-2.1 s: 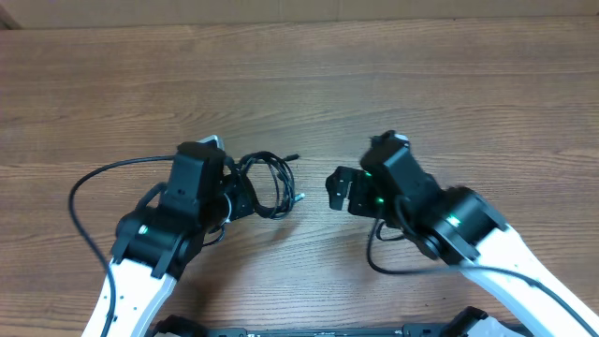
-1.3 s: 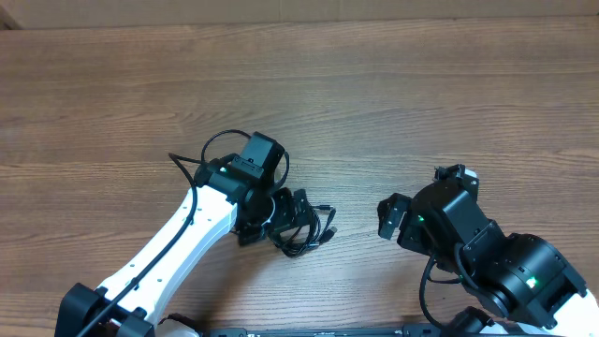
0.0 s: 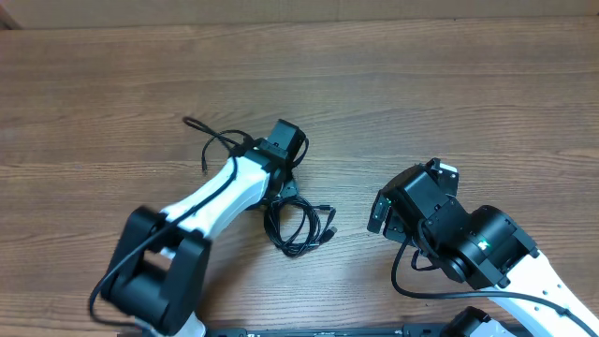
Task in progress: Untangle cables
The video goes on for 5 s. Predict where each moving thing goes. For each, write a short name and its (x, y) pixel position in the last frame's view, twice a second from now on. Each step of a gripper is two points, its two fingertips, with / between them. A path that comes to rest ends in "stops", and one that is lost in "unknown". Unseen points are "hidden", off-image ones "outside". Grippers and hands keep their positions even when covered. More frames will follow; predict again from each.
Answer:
tangled black cable bundle: (288, 213) (288, 213) (288, 213) (288, 213) (288, 207) (299, 198) stops
robot's left gripper: (255, 198)/(283, 190) (258, 200)/(258, 199) (251, 214)/(288, 190) (253, 222)/(280, 219) (268, 229)/(272, 227) (316, 238)/(341, 202) (304, 201)/(339, 186) (275, 189)/(317, 186) (235, 158)/(290, 152) (242, 155)/(294, 157) (244, 155)/(293, 166)
robot's right gripper: (379, 210)/(430, 225) (377, 208)/(428, 223) (376, 206)/(426, 222) (376, 206)/(426, 222) (378, 213)/(429, 228) (377, 212)/(427, 228) (383, 199)/(428, 223) (430, 223)/(467, 245) (399, 237)/(432, 263) (398, 237)/(432, 265) (399, 240)/(434, 268)

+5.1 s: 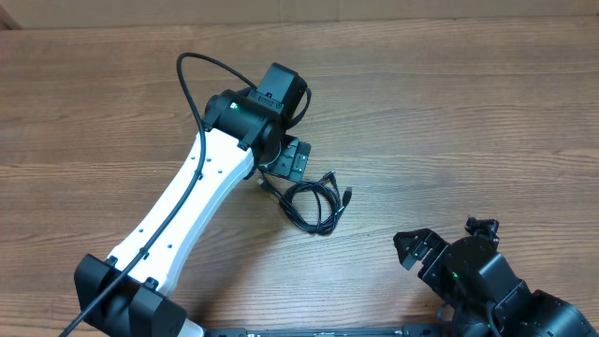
robot's left gripper: (245, 154)/(293, 166) (250, 142)/(297, 159) (259, 135)/(300, 161) (263, 144)/(298, 173) (291, 162)/(301, 195) (302, 165)/(310, 195) (286, 158)/(309, 192) (286, 185)/(298, 200) (294, 159)/(295, 160) (275, 192)/(318, 199) (270, 224)/(297, 205)

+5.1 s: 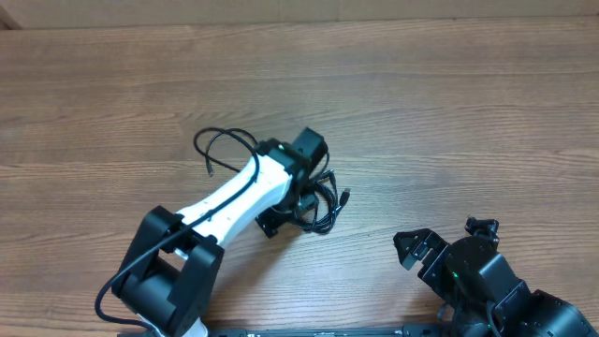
tangled black cable bundle: (299, 195) (295, 203) (290, 198) (289, 192) (290, 183) (291, 172) (295, 174) (293, 178) (295, 179) (296, 182) (304, 182)
robot's left gripper: (272, 230)/(298, 210) (286, 226)/(287, 225) (234, 188)/(279, 191) (260, 246)/(293, 217) (269, 232)/(270, 231) (262, 187)/(264, 187) (253, 183)/(254, 183) (254, 186)/(256, 186) (257, 187)/(258, 187) (257, 188)/(258, 188) (267, 191)/(268, 191)
robot's right gripper: (399, 240)/(434, 268) (399, 240)/(434, 268) (399, 240)/(434, 269) (399, 240)/(434, 269) (399, 241)/(434, 269) (374, 236)/(395, 241) (320, 216)/(331, 217) (296, 221)/(302, 220) (304, 217)/(313, 217) (304, 220)/(304, 220) (306, 202)/(306, 202)

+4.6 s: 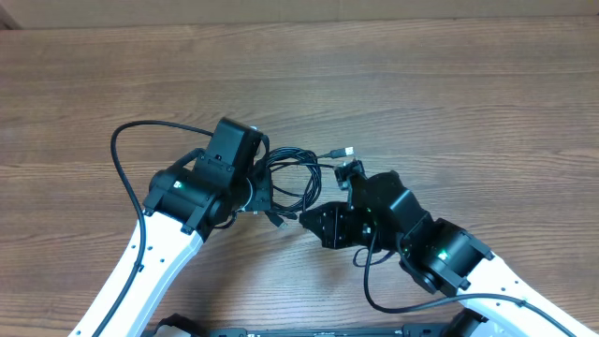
tangled black cable bundle: (296, 183) (306, 182) (320, 190) (323, 196) (323, 196) (307, 199) (273, 194) (271, 194) (268, 222) (272, 226) (275, 224)
robot's left gripper: (257, 188)/(259, 188) (270, 192)/(272, 192) (291, 201)/(293, 201) (299, 199)/(300, 199) (291, 196)/(292, 197) (280, 201)/(281, 202) (231, 186)/(232, 187) (235, 185)/(236, 187) (233, 209)/(234, 211) (240, 207)/(241, 208) (238, 199)/(239, 201)
robot's right gripper: (304, 218)/(304, 218) (309, 197)/(309, 197) (325, 185)/(325, 185) (313, 191)/(339, 194) (357, 211)/(386, 208) (357, 218)/(403, 208) (332, 214)/(372, 190) (298, 217)/(329, 180) (300, 245)/(310, 209) (290, 261)/(293, 225) (290, 246)/(290, 246)

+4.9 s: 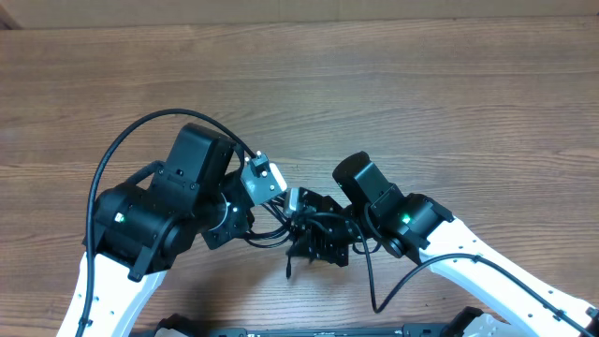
tangled black cable bundle: (274, 224) (280, 226) (285, 221) (291, 211) (297, 201) (298, 202) (295, 210) (293, 208) (291, 205) stops
robot's left gripper: (240, 200)/(241, 202) (236, 199)/(237, 200) (245, 187)/(246, 189) (263, 188)/(264, 189) (272, 203)/(273, 204) (295, 222)/(295, 223) (292, 192)/(303, 253) (257, 151)/(292, 199) (213, 149)/(263, 185) (198, 155)/(244, 182) (233, 155)/(263, 188)
robot's right gripper: (289, 251)/(290, 241) (292, 249)/(292, 249) (303, 250)/(303, 250) (289, 230)/(289, 230) (305, 189)/(305, 189) (305, 180)/(305, 180) (290, 204)/(290, 204) (294, 213)/(294, 213) (295, 209)/(295, 209) (300, 211)/(300, 211) (299, 214)/(299, 213)

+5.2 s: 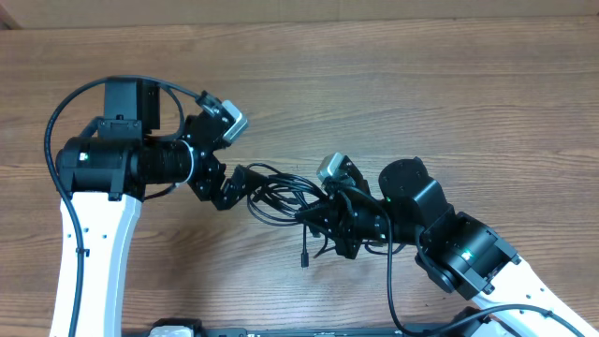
tangled black cable bundle: (290, 204) (289, 208) (296, 227) (296, 230) (306, 221) (314, 217) (314, 217) (314, 217) (306, 208) (298, 199) (289, 203)
robot's left gripper: (232, 144)/(264, 178) (231, 137)/(265, 169) (223, 134)/(263, 148) (229, 154)/(267, 163) (230, 157)/(268, 165) (278, 168)/(315, 185) (234, 235)/(272, 206) (264, 234)/(286, 202) (282, 219)/(282, 219) (281, 185)/(281, 185) (275, 184)/(275, 184)
robot's right gripper: (299, 214)/(299, 214) (299, 214)/(299, 214) (314, 246)/(314, 246) (305, 223)/(306, 221) (298, 218)/(334, 198) (358, 240)/(398, 214) (369, 247)/(410, 223) (370, 248)/(411, 225) (375, 260)/(418, 238) (381, 270)/(423, 249) (381, 270)/(423, 249)

